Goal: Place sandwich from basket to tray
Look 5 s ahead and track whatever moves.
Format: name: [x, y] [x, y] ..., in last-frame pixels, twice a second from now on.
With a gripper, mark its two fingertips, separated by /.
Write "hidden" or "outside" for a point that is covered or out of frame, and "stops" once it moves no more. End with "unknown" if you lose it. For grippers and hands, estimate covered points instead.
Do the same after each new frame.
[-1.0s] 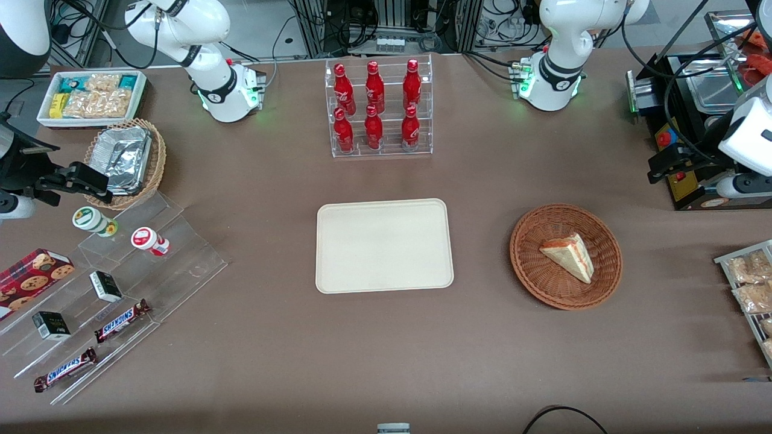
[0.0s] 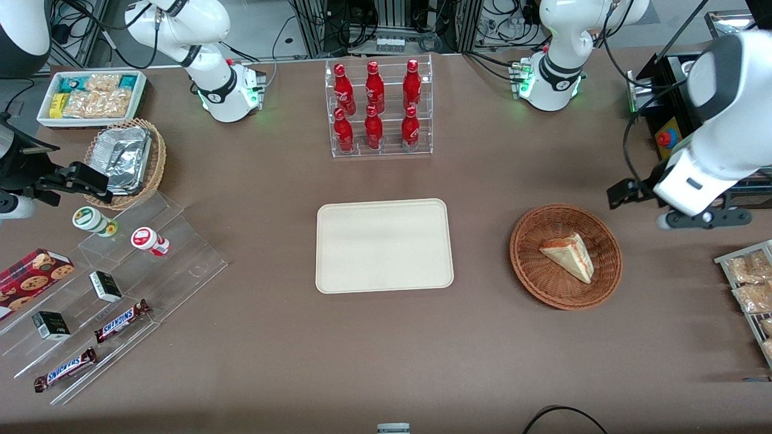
triangular sandwich: [571, 256] [571, 256] [571, 256] [571, 256] [571, 256] [565, 256] [559, 256] [549, 255] [473, 253] [421, 248] [400, 246]
gripper: [612, 206]/[657, 203] [582, 241]/[615, 227] [573, 252]/[597, 231] [569, 254]/[590, 232] [563, 259]/[583, 238] [564, 257]/[576, 244] [573, 252]/[579, 246] [540, 246]/[549, 240] [466, 239]/[475, 237] [415, 232]/[423, 231] [394, 232]/[403, 232]

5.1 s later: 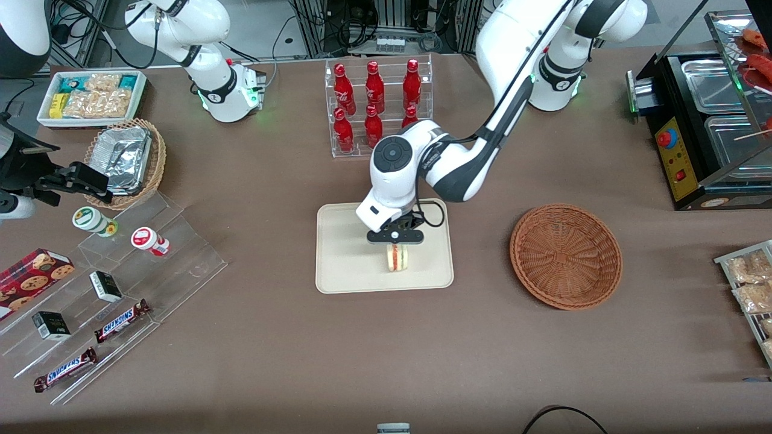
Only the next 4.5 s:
gripper: [392, 233]/[401, 233] [386, 232]/[394, 232] [382, 231]/[391, 231] [370, 232]/[398, 232] [378, 237]/[415, 233] [461, 232]/[505, 222] [560, 213]/[610, 206] [627, 185]/[678, 185] [654, 170]/[704, 171] [654, 172]/[706, 174]

